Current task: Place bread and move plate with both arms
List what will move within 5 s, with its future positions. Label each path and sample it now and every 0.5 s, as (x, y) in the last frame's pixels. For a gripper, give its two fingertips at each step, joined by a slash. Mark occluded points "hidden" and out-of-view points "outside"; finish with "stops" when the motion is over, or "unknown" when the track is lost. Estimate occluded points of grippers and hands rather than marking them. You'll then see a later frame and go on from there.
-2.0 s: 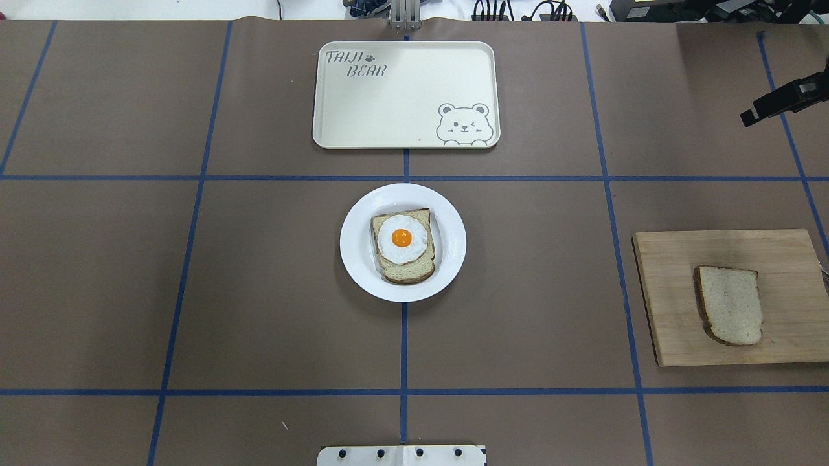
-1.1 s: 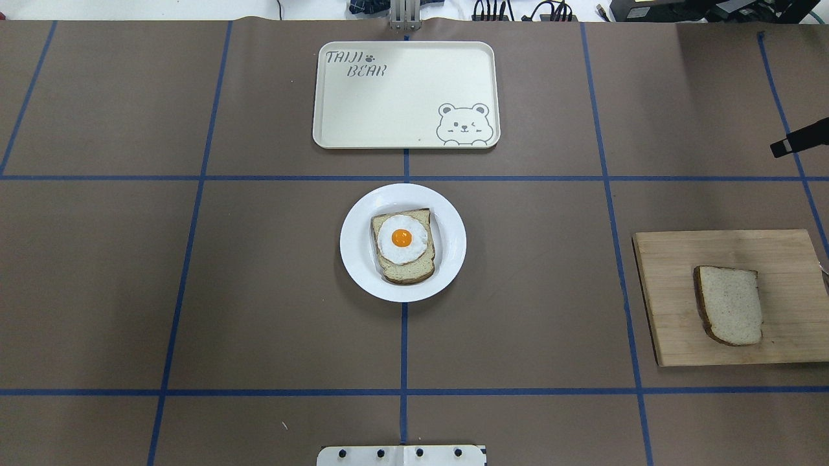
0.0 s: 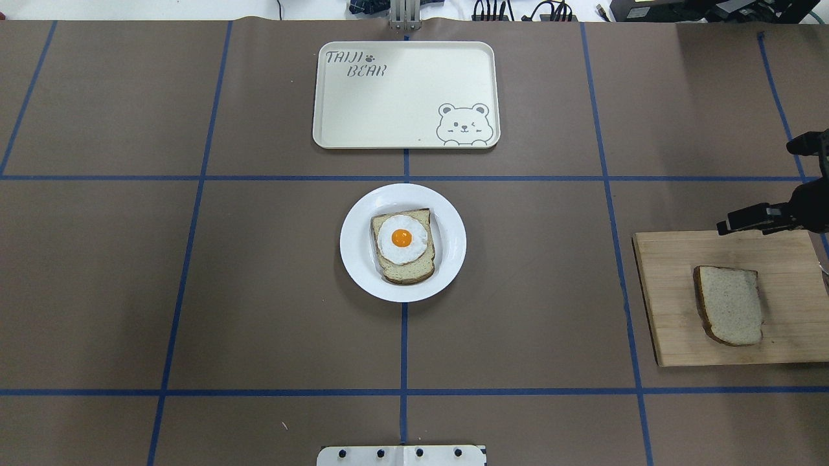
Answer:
robot's right gripper: (723, 229)/(764, 228) (738, 269)/(776, 270) (745, 284)/(777, 286) (737, 291)/(767, 291) (736, 296)/(758, 295) (742, 295)/(748, 295) (740, 291)/(742, 291) (742, 290)/(742, 290) (733, 290)/(754, 289) (735, 292)/(750, 291) (731, 291)/(744, 290)

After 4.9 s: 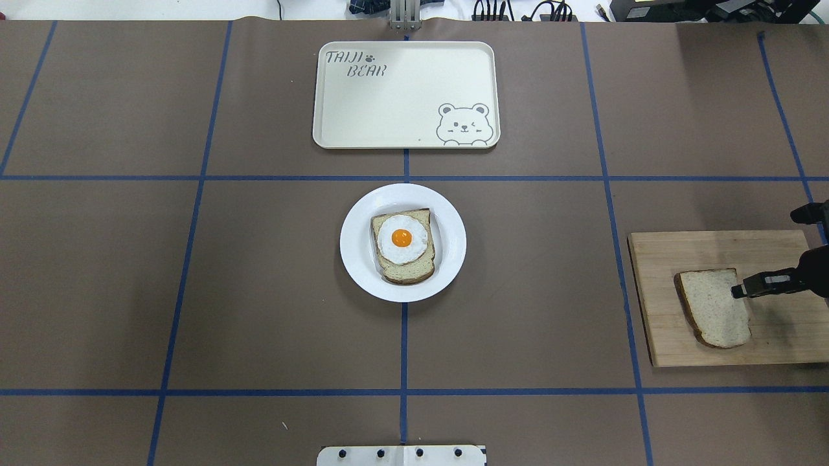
plain bread slice: (714, 307) (714, 307) (707, 305) (640, 254) (525, 225) (438, 232) (403, 241) (399, 249) stops
robot's right gripper: (732, 291)/(745, 290) (735, 291)/(737, 291) (732, 286)/(734, 286) (672, 236)/(673, 236) (538, 205)/(539, 206) (439, 213)/(440, 213) (427, 220)/(428, 220) (422, 230)/(423, 230) (419, 225)/(420, 225) (420, 222)/(421, 222) (414, 214)/(443, 219)

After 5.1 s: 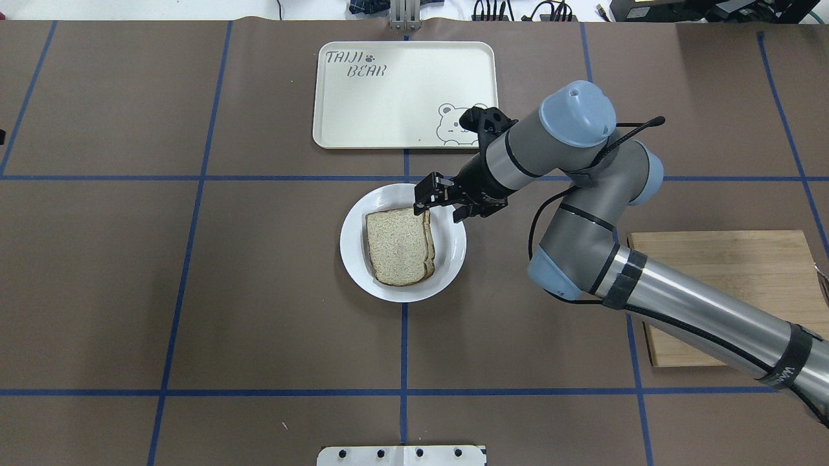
plain bread slice: (396, 246) (396, 246) (395, 246) (394, 246) (394, 246) (394, 246) (394, 246) (394, 246) (395, 245) (399, 240) (405, 230)
round white plate: (403, 242) (403, 242) (403, 242) (403, 242) (403, 242) (403, 242) (403, 242) (403, 242) (404, 241) (408, 238) (414, 229)
robot's left gripper: outside/(3, 141) (101, 184)/(140, 169) (251, 222)/(288, 201) (285, 231)/(317, 208) (294, 226)/(320, 199) (308, 242)/(329, 212) (325, 252)/(342, 220) (337, 270)/(354, 241) (356, 275)/(372, 249) (367, 269)/(374, 257) (372, 263)/(372, 262)
robot's right gripper: (418, 211)/(452, 217) (492, 177)/(532, 189) (572, 151)/(609, 159) (646, 134)/(685, 135) (709, 125)/(753, 116) (725, 128)/(775, 115) (724, 132)/(774, 119) (719, 136)/(768, 123) stops

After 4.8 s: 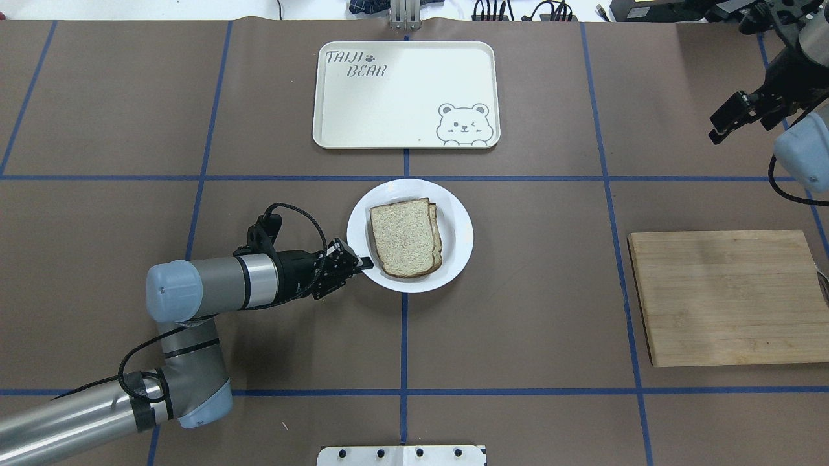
plain bread slice: (403, 237) (410, 219) (420, 159) (419, 97) (409, 84) (402, 80) (402, 87) stops
round white plate: (411, 236) (419, 220) (430, 160) (420, 98) (409, 83) (402, 81) (402, 88) stops
bread slice with fried egg: (411, 239) (419, 223) (429, 164) (420, 101) (410, 87) (404, 84) (404, 91) stops
robot's left gripper: (370, 265)/(372, 262) (378, 253)/(378, 251) (397, 197)/(398, 195) (408, 136)/(408, 135) (404, 118)/(404, 116) (406, 116)/(406, 113) (414, 123)/(417, 85) (400, 124)/(406, 79) (341, 120)/(349, 74) (238, 117)/(254, 77) (77, 86)/(110, 64)
robot's right gripper: (714, 140)/(763, 126) (713, 139)/(762, 126) (713, 140)/(761, 127) (722, 151)/(771, 137) (726, 157)/(775, 144) (726, 158)/(775, 144) stops

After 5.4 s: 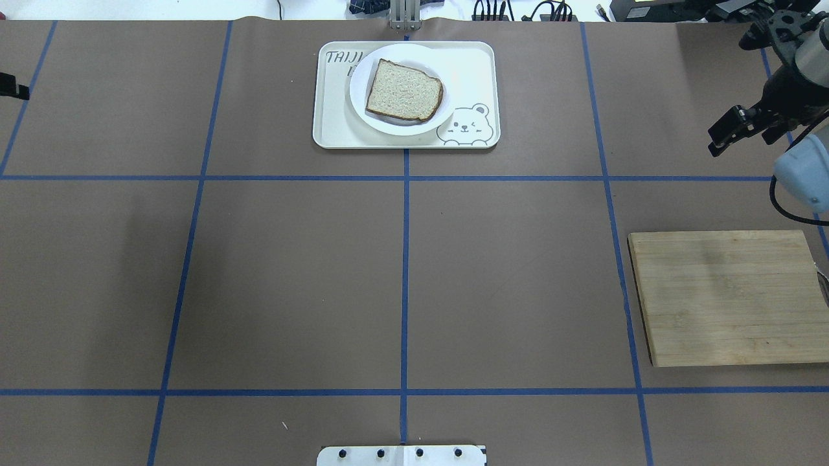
robot's left gripper: outside/(31, 93) outside outside outside outside outside outside outside outside outside outside
robot's right gripper: (714, 152)/(765, 141) (748, 136)/(803, 125) (786, 147)/outside (823, 173)/outside outside outside outside outside outside stops

